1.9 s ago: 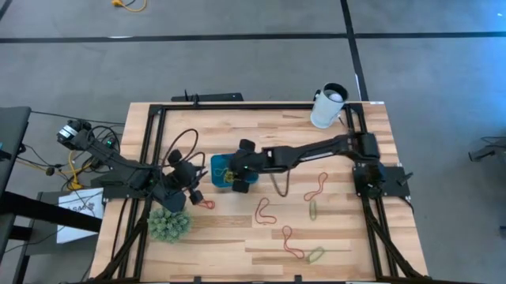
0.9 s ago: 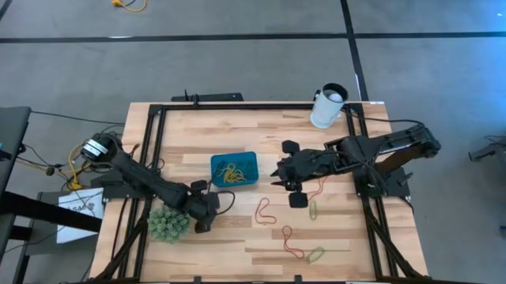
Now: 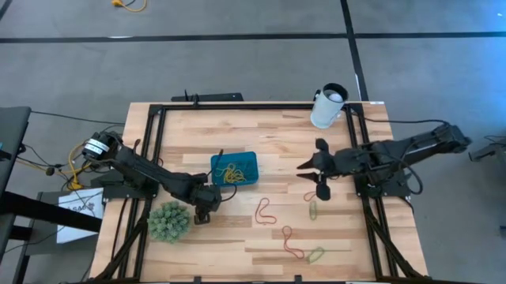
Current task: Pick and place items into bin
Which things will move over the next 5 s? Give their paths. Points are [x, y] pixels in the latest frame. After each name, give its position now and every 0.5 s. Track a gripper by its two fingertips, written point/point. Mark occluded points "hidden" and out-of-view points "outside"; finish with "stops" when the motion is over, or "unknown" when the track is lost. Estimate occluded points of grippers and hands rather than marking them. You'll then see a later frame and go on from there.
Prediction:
robot's left gripper: [208, 199]/[209, 207] [211, 201]/[212, 209] [209, 202]/[210, 210] [217, 203]/[217, 204] [232, 170]/[232, 170] [227, 173]/[227, 173] [225, 171]/[225, 174] [227, 159]/[228, 164] [217, 148]/[219, 153] [227, 182]/[227, 188] [231, 179]/[231, 185]
robot's right gripper: [297, 175]/[297, 169] [299, 187]/[298, 182] [300, 186]/[299, 181] [300, 186]/[299, 181] [300, 185]/[299, 179] [300, 187]/[300, 182] [300, 187]/[299, 182] [302, 186]/[301, 181] [313, 176]/[314, 171] [314, 192]/[315, 187] [320, 193]/[320, 189]

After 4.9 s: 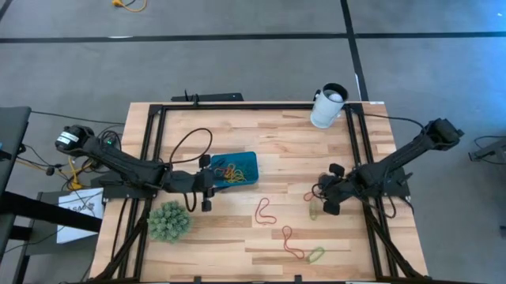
red rubber band: [317, 187] [317, 187] [314, 186] [307, 184] [300, 183] [274, 157] [232, 164] [229, 168] stops
robot's left gripper: [230, 180]/[230, 186] [231, 179]/[231, 185] [231, 179]/[231, 185] [231, 179]/[231, 185] [231, 179]/[231, 185] [221, 152]/[224, 157] [205, 137]/[209, 141] [201, 141]/[205, 145] [202, 144]/[206, 148] [205, 148]/[209, 152] [236, 194]/[236, 200]
robot's right gripper: [320, 194]/[320, 189] [320, 194]/[320, 189] [317, 191]/[318, 186] [309, 186]/[309, 186] [297, 182]/[297, 182] [273, 157]/[273, 157] [234, 159]/[234, 159] [221, 164]/[221, 164] [226, 175]/[226, 173] [236, 176]/[236, 172] [288, 188]/[287, 183]

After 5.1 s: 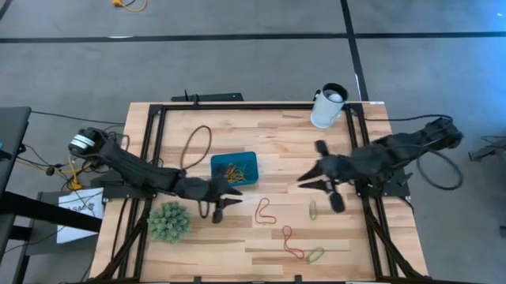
robot's left gripper: [242, 195]/[242, 200] [255, 215]/[255, 220] [257, 209]/[258, 214] [257, 210]/[258, 215] [255, 206]/[257, 211] [252, 207]/[251, 212] [254, 208]/[251, 212] [257, 211]/[253, 214] [259, 210]/[255, 213] [257, 210]/[253, 212] [261, 213]/[257, 215]
robot's right gripper: [297, 186]/[296, 181] [305, 194]/[305, 190] [312, 200]/[313, 196] stops

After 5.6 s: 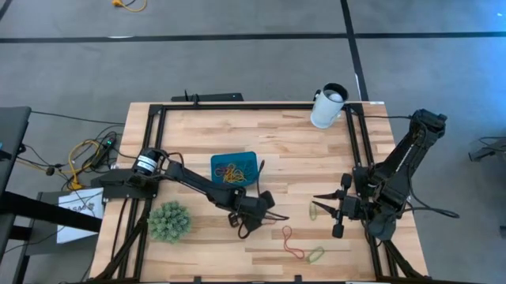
red rubber band: [264, 212] [265, 212] [254, 201] hidden hidden [228, 169] [227, 167] hidden hidden hidden hidden
robot's left gripper: [263, 213]/[259, 216] [261, 214]/[261, 214] [250, 190]/[250, 190] [232, 162]/[232, 162] [223, 159]/[223, 159] [226, 163]/[226, 163] [221, 149]/[221, 149] [223, 158]/[223, 158] [219, 171]/[219, 171] [226, 179]/[226, 179] [226, 180]/[226, 181]

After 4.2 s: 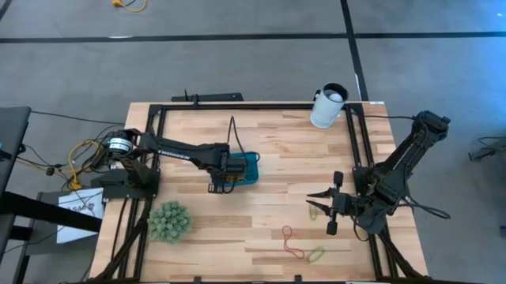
red rubber band: [291, 244] [291, 244] [291, 244] [291, 244] [291, 244] [291, 244] [291, 244] [291, 242] [275, 224] [249, 191] [227, 166]
robot's left gripper: [221, 170]/[221, 170] [226, 181]/[226, 181] [223, 178]/[223, 182] [226, 162]/[225, 168] [218, 152]/[218, 157] [207, 165]/[207, 170] [205, 175]/[206, 180] [205, 179]/[206, 184] [205, 181]/[206, 187] [206, 173]/[207, 178] [203, 168]/[205, 172]
robot's right gripper: [306, 200]/[307, 196] [306, 200]/[307, 196] [306, 200]/[307, 196] [305, 197]/[306, 193] [295, 210]/[295, 206] [291, 231]/[290, 226] [289, 229]/[288, 224] [289, 226]/[289, 225] [267, 213]/[267, 213] [239, 167]/[239, 167] [227, 159]/[227, 159]

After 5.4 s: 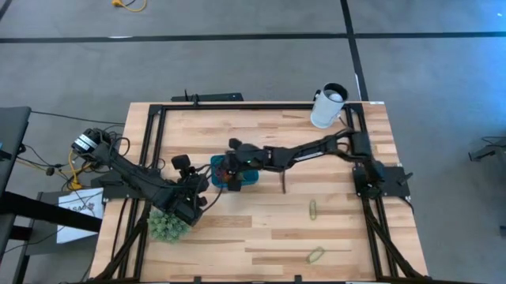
robot's left gripper: [203, 167]/[205, 172] [203, 170]/[205, 175] [203, 170]/[205, 175] [205, 171]/[207, 175] [208, 169]/[211, 174] [216, 168]/[218, 173] stops
robot's right gripper: [216, 164]/[216, 164] [220, 169]/[220, 168] [224, 170]/[224, 166] [270, 163]/[269, 158] [320, 190]/[322, 186] [314, 218]/[316, 214] [315, 221]/[317, 218] [313, 217]/[314, 214] [313, 216]/[314, 213] [306, 214]/[307, 211] [307, 216]/[308, 213]

